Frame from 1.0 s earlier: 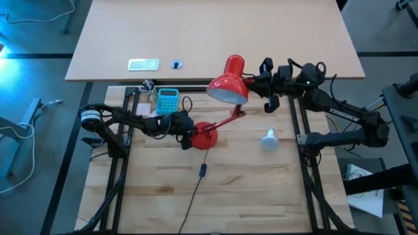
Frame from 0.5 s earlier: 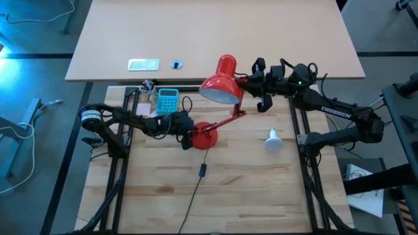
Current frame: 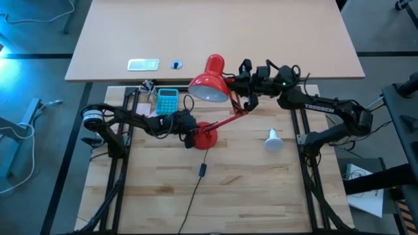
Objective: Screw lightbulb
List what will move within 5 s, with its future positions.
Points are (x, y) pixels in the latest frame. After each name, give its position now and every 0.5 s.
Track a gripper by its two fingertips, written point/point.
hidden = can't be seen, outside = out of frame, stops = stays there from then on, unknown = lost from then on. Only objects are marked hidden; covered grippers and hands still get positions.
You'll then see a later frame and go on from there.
red desk lamp: (212, 101) (209, 104) (205, 107) (204, 108) (203, 108) stops
white light bulb: (274, 142) (268, 140) (262, 137) (257, 133) (255, 130) (257, 132) (259, 135) (266, 140) (271, 141) (271, 141) (267, 140)
left gripper: (204, 127)/(203, 133) (206, 126)/(204, 132) (208, 125)/(206, 131) (209, 125)/(206, 132) (209, 125)/(206, 132) (209, 125)/(206, 131) (209, 124)/(206, 131) (202, 120)/(202, 129) (193, 126)/(193, 133) (182, 124)/(182, 130) (175, 120)/(176, 127)
right gripper: (221, 79)/(221, 83) (222, 83)/(222, 92) (222, 88)/(223, 100) (225, 75)/(221, 86) (213, 84)/(213, 88) (219, 85)/(220, 87) (230, 84)/(231, 86) (237, 90)/(238, 91) (240, 105)/(240, 107) (259, 115)/(259, 116) (276, 124)/(276, 125)

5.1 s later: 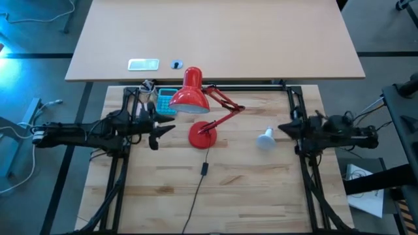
white light bulb: (266, 140) (259, 136) (255, 131) (258, 134) (261, 136) (265, 139) (269, 141) (268, 140) (263, 138) (258, 135) (256, 133)
left gripper: (175, 119)/(176, 126) (174, 117)/(175, 124) (168, 126)/(168, 133) (169, 128)/(169, 135) (169, 130)/(170, 137) (170, 133)/(170, 139) (170, 133)/(171, 139) (172, 134)/(172, 140) (173, 136)/(173, 142) stops
right gripper: (278, 126)/(278, 127) (266, 138)/(266, 139) (261, 135)/(261, 136) (260, 136)/(260, 137) (260, 136)/(260, 138) (259, 137)/(259, 138) (259, 145)/(259, 146) (259, 148)/(260, 149) stops

